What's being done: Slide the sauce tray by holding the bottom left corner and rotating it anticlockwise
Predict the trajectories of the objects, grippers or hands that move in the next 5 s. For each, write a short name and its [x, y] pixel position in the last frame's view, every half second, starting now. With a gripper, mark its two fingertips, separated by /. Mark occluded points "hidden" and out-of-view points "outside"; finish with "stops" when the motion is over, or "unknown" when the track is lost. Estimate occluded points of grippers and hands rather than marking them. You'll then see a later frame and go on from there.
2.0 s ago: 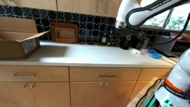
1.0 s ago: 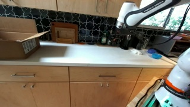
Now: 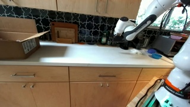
gripper: [116, 43]/[109, 43] [113, 44]/[107, 44] [112, 44]/[106, 44] [112, 43]/[106, 43] [111, 45]/[105, 45] [109, 44]/[105, 43] [107, 44]/[106, 44] [106, 45]/[106, 45] stops

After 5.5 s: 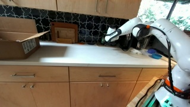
wooden tray with sauce bottles: [108, 43] [108, 43] [108, 44] [108, 44] [108, 45] [109, 46] [110, 46] [110, 47] [111, 47] [112, 47] [114, 48]
gripper: [106, 46]/[106, 46] [106, 46]/[106, 46] [106, 47]/[106, 47] [107, 48]/[107, 48] [107, 49]/[107, 49] [107, 51]/[107, 51] [108, 52]/[108, 52] [110, 53]/[110, 53] [112, 53]/[112, 53] [114, 54]/[114, 54] [116, 54]/[116, 54]

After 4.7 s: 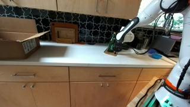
wooden tray with sauce bottles: [113, 48] [114, 48] [116, 48] stops
gripper: [115, 54]/[115, 54] [117, 54]/[117, 54] [121, 54]/[121, 54] [123, 54]/[123, 54] [123, 54]/[123, 54] [123, 54]/[123, 54] [122, 55]/[121, 55] [122, 55]/[122, 55] [123, 55]/[123, 55] [123, 55]/[123, 55] [126, 53]/[126, 53]

